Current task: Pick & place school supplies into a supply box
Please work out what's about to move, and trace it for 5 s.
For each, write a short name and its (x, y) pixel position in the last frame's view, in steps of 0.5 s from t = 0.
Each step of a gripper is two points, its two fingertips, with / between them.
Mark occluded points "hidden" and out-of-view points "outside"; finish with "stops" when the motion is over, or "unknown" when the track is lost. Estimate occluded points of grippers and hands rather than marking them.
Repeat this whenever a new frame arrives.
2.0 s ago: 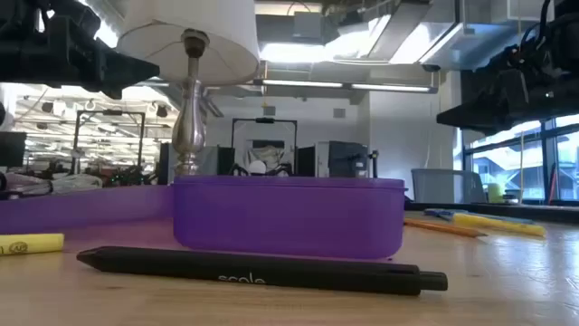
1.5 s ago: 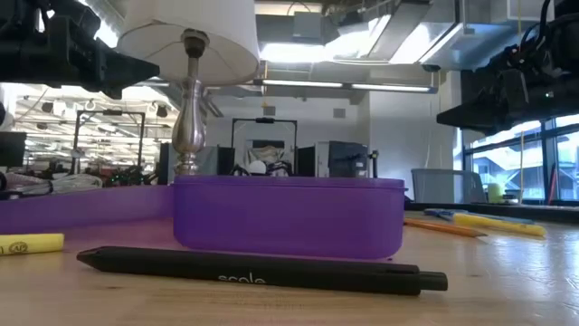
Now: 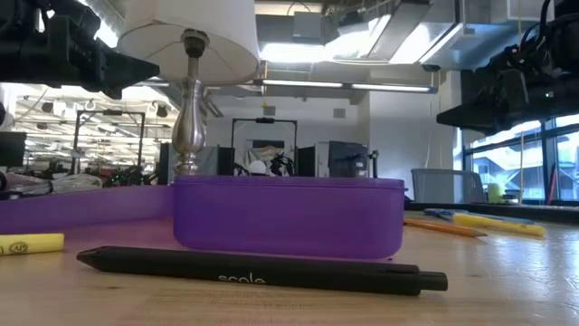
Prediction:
robot's left gripper: (159, 70)/(159, 70) (159, 70)/(159, 70) (159, 70)/(159, 70) (160, 71)/(160, 71) (160, 71)/(159, 71) (162, 77)/(161, 72) (161, 70)/(156, 62) (153, 113)/(148, 106) (146, 152)/(144, 150) (132, 174)/(132, 175) (121, 193)/(120, 196)

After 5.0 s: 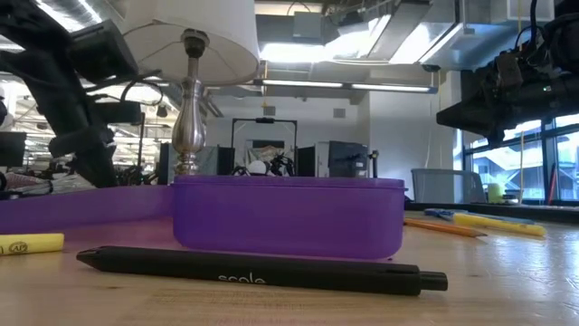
purple supply box with hinged lid: (226, 216) (226, 216) (226, 216) (226, 216) (226, 216) (227, 216) (230, 216) (234, 216) (237, 216) stops
robot's left gripper: (121, 193)/(120, 196) (116, 204)/(114, 209) (116, 205)/(114, 210) (120, 204)/(119, 208) (110, 211)/(111, 212) (78, 219)/(78, 219) (46, 227)/(46, 226) (55, 223)/(54, 223) (67, 213)/(67, 213) (45, 207)/(45, 207) (26, 216)/(26, 216)

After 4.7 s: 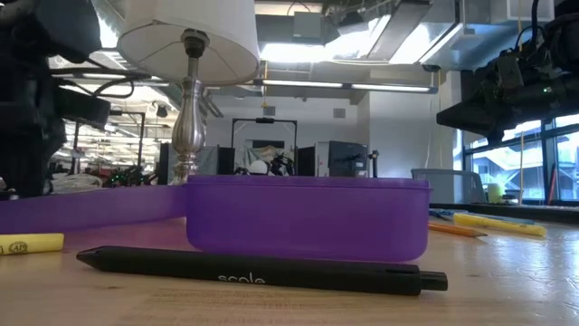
robot's left gripper: (38, 204)/(38, 204) (26, 211)/(25, 211) (40, 203)/(37, 204) (41, 201)/(47, 205) (65, 190)/(72, 195) (71, 190)/(79, 195) (78, 195)/(84, 199) (75, 207)/(80, 211) (70, 213)/(74, 214) (49, 219)/(51, 219) (20, 228)/(21, 228)

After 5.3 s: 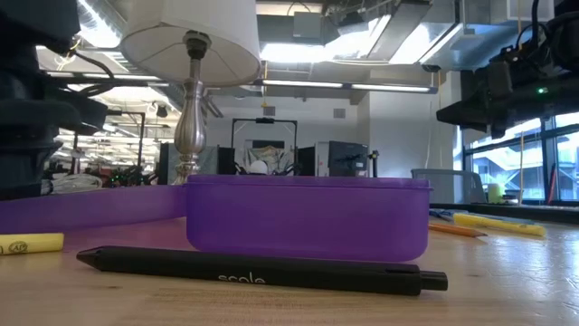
yellow pencil: hidden hidden (20, 194) (69, 148) (221, 114) (268, 134) (285, 167) (285, 167) hidden hidden hidden
robot's left gripper: (18, 226)/(18, 226) (19, 215)/(19, 215) (0, 201)/(0, 201) (70, 154)/(70, 154) (238, 101)/(238, 101) (297, 147)/(297, 146) (294, 165)/(296, 162) (293, 165)/(296, 162) (291, 167)/(298, 159) (237, 135)/(240, 122) outside

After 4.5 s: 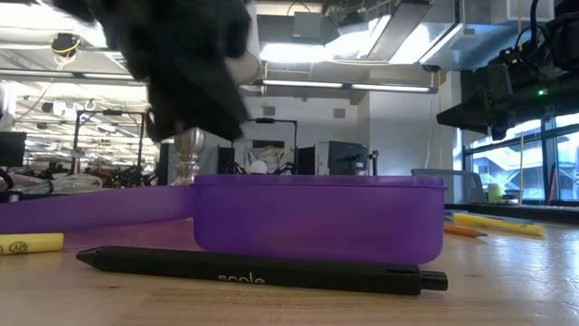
black pen: hidden hidden hidden hidden hidden hidden hidden hidden hidden (185, 31) (282, 61)
robot's left gripper: (237, 135)/(240, 122) outside outside outside outside outside outside outside outside (123, 47)/(123, 40) (283, 94)/(286, 90)

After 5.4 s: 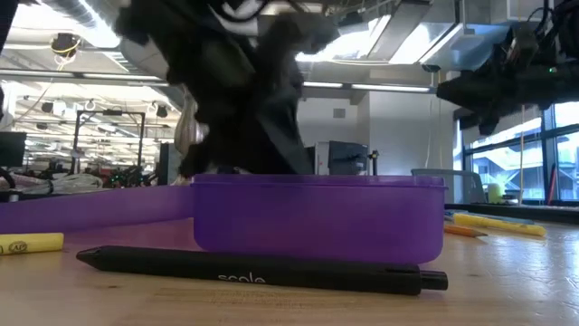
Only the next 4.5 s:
light blue pen: (493, 217) (493, 217) (493, 217) (493, 217) (493, 217) (493, 217) (493, 217) (483, 216) (474, 188) (401, 95)
robot's left gripper: (304, 193)/(308, 190) (324, 201)/(329, 197) (333, 194)/(339, 188) (328, 198)/(342, 185) (341, 104)/(353, 82) (302, 57)/(308, 36) (288, 65)/(294, 47) (234, 62)/(241, 53) (151, 82)/(158, 74) (113, 125)/(120, 117)
robot's right gripper: (436, 89)/(435, 94) (460, 123)/(462, 126) (463, 149)/(466, 151) (479, 181)/(483, 180) (467, 181)/(477, 178) (464, 207)/(476, 204) (464, 221)/(476, 218) (470, 223)/(471, 223) (477, 199)/(479, 199) (353, 67)/(354, 70)

